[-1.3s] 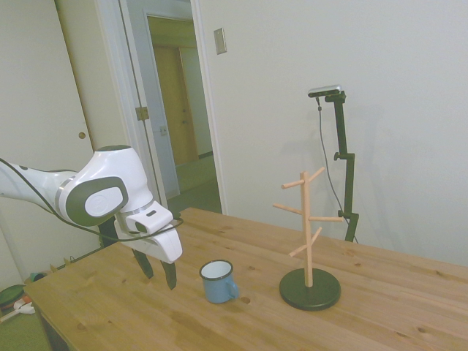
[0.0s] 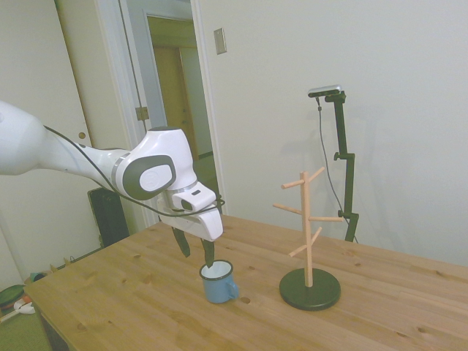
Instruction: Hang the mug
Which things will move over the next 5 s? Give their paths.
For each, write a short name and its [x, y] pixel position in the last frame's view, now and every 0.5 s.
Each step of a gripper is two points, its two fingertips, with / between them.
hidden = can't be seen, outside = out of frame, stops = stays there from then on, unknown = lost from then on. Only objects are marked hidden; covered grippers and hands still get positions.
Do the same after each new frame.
blue enamel mug: [219, 282] [219, 282] [219, 282] [219, 282] [218, 281] [216, 280] [212, 273] [203, 255] [195, 238] [205, 209] [230, 193]
gripper: [210, 264]/[189, 254] [217, 269]/[196, 260] [218, 274]/[198, 265] [211, 273]/[192, 264] [211, 274]/[193, 265] [209, 276]/[197, 270] [205, 277]/[202, 275] [199, 275]/[199, 275] [185, 235]/[185, 235] [196, 208]/[196, 208] [217, 192]/[217, 192]

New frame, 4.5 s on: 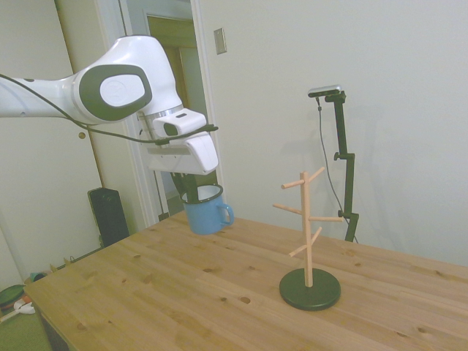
blue enamel mug: [205, 209] [230, 193] [248, 186] [251, 178] [254, 172] [261, 176] [269, 179] [271, 180] [274, 178] [281, 182] [287, 190]
gripper: [196, 208]/[196, 208] [217, 192]/[217, 192] [234, 185]/[234, 185] [233, 174]/[233, 174] [240, 171]/[240, 171] [248, 176]/[248, 176] [253, 177]/[253, 177] [257, 179]/[257, 179] [259, 179]/[259, 179] [266, 177]/[266, 177] [268, 175]/[268, 175]

